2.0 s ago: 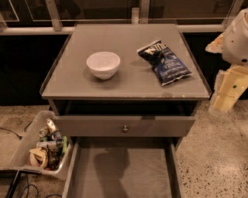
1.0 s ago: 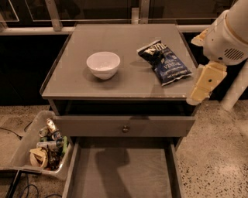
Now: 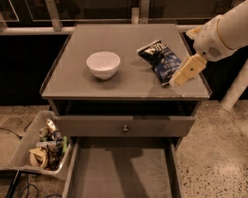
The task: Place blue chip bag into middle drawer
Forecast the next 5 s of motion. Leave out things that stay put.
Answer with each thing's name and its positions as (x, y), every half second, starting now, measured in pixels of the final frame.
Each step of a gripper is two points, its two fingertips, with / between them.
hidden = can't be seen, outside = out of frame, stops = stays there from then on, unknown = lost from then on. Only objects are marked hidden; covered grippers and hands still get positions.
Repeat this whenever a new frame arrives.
blue chip bag: (164, 63) (164, 63) (164, 63) (164, 63) (163, 63) (161, 59) (161, 58) (162, 57) (164, 58) (170, 59) (179, 58)
robot gripper: (174, 83)/(187, 34) (168, 80)/(185, 36) (163, 78)/(183, 40) (159, 77)/(181, 44) (155, 76)/(179, 48) (156, 73)/(173, 54) (157, 70)/(166, 60) (159, 67)/(164, 62) (163, 67)/(168, 61) (170, 67)/(175, 60) (180, 68)/(185, 60)

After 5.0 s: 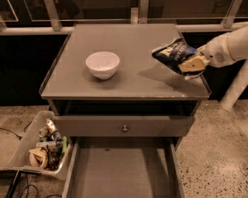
blue chip bag: (179, 58) (188, 69) (196, 90) (187, 103) (178, 115) (169, 127) (160, 142) (156, 144) (143, 152) (134, 157) (130, 159)
robot gripper: (180, 68)/(185, 60) (190, 80)/(194, 71) (197, 105)/(202, 94) (189, 117)/(194, 106) (181, 128)/(186, 118) (172, 141)/(177, 131) (163, 154)/(167, 145) (160, 155)/(164, 146) (147, 162)/(151, 153) (136, 166)/(140, 158) (132, 168)/(136, 160)

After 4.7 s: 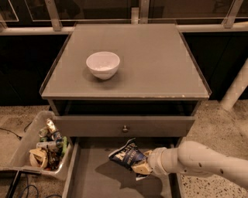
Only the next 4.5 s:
blue chip bag: (131, 158) (130, 159) (129, 160) (129, 160) (132, 160) (135, 159) (135, 162) (134, 165) stops
robot gripper: (133, 167)/(137, 160) (132, 168)/(135, 160) (130, 169)/(134, 161) (130, 169)/(134, 162) (133, 168)/(137, 161) (136, 168)/(140, 161) (137, 170)/(140, 163) (136, 173)/(140, 165) stops

